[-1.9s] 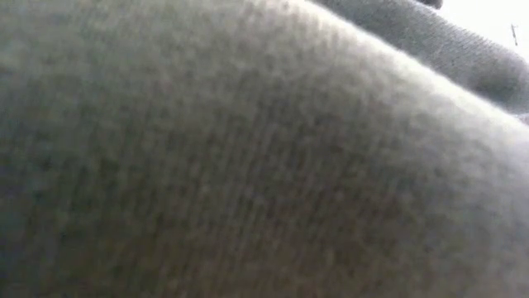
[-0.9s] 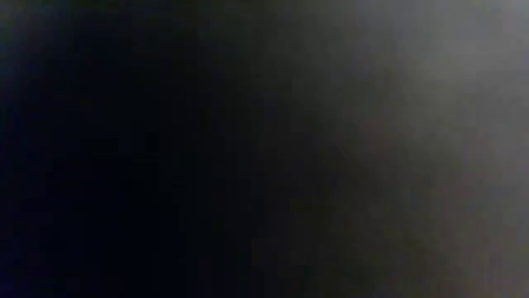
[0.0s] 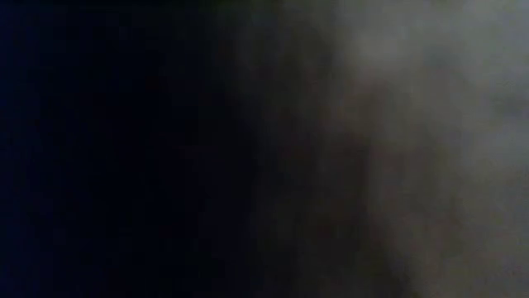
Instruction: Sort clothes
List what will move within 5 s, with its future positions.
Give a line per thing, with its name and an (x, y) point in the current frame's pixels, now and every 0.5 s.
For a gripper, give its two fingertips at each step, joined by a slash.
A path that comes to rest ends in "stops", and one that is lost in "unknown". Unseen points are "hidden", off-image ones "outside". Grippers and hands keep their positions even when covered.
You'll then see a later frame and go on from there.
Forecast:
gray-green sweatshirt: (264, 149) (256, 149) (244, 149) (193, 140) (175, 145) (173, 149) (169, 147) (162, 144) (167, 142) (218, 146) (238, 149)

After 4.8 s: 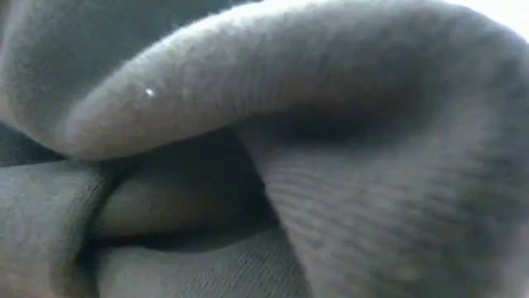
gray-green sweatshirt: (248, 149) (224, 149) (200, 149) (193, 154) (194, 158) stops

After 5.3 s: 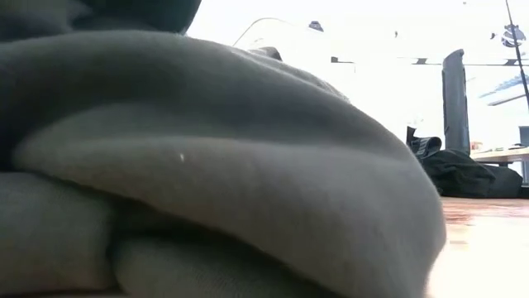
gray-green sweatshirt: (192, 156) (239, 150) (251, 149) (255, 148) (260, 147) (221, 125) (185, 94) (199, 49) (213, 4) (293, 37) (277, 103)

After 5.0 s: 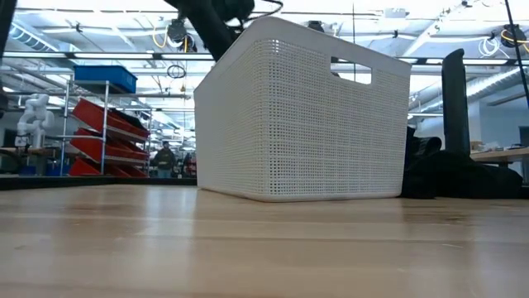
gray-green sweatshirt: (277, 103) (284, 116) (277, 116) (277, 116) (273, 118) (273, 118) (286, 122) (299, 127) (312, 132) stops
white plastic basket: (303, 114) (309, 112) (300, 112) (302, 111) (302, 111) (302, 111) (306, 112) (310, 113) stops
left gripper: (246, 95)/(252, 93) (257, 108)/(266, 105) (238, 86)/(256, 79) (222, 40)/(236, 30) outside outside outside outside outside outside (169, 30)/(174, 13)
right gripper: outside outside outside outside outside outside outside outside (289, 87)/(296, 89) (324, 56)/(330, 58) (384, 87)/(390, 88)

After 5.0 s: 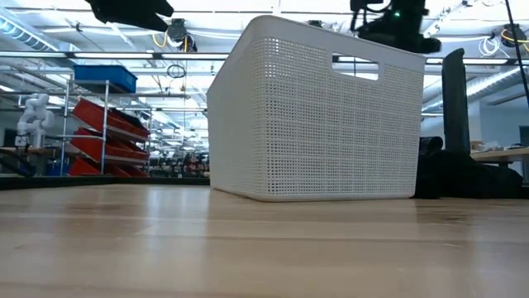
gray-green sweatshirt: (312, 132) (304, 132) (241, 132) (198, 132) (192, 132) (182, 133) (172, 134) stops
white plastic basket: (314, 113) (308, 113) (244, 113) (199, 114) (193, 114) (183, 116) (172, 118) stops
left gripper: (169, 30)/(174, 13) (169, 30)/(174, 13) (169, 27)/(174, 11) (177, 28)/(182, 9) (184, 19)/(187, 11) (186, 16)/(188, 11) (186, 16)/(188, 11) (186, 15)/(188, 10) outside outside outside
right gripper: (384, 87)/(390, 88) (388, 98)/(393, 99) (341, 106)/(345, 107) (354, 93)/(357, 94) (309, 102)/(312, 105) (284, 112)/(288, 114) (271, 114)/(274, 117) (308, 89)/(312, 92) (408, 85)/(414, 87) (417, 127)/(435, 126) (413, 138)/(431, 137)

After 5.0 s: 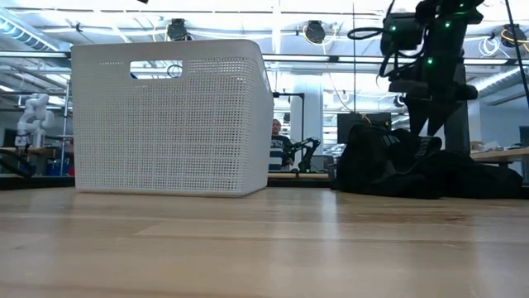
black Puma boxer shorts: (388, 156) (384, 143) (380, 130) (387, 98) (426, 27) (364, 105) (365, 111) (357, 109) (347, 107) (345, 105) (342, 103)
left gripper: outside outside outside outside outside outside outside (123, 3)/(145, 9) (131, 6)/(157, 14) stops
right gripper: (413, 138)/(431, 137) (410, 99)/(423, 98) (406, 59)/(416, 60) (402, 15)/(408, 17) outside outside outside outside outside outside outside

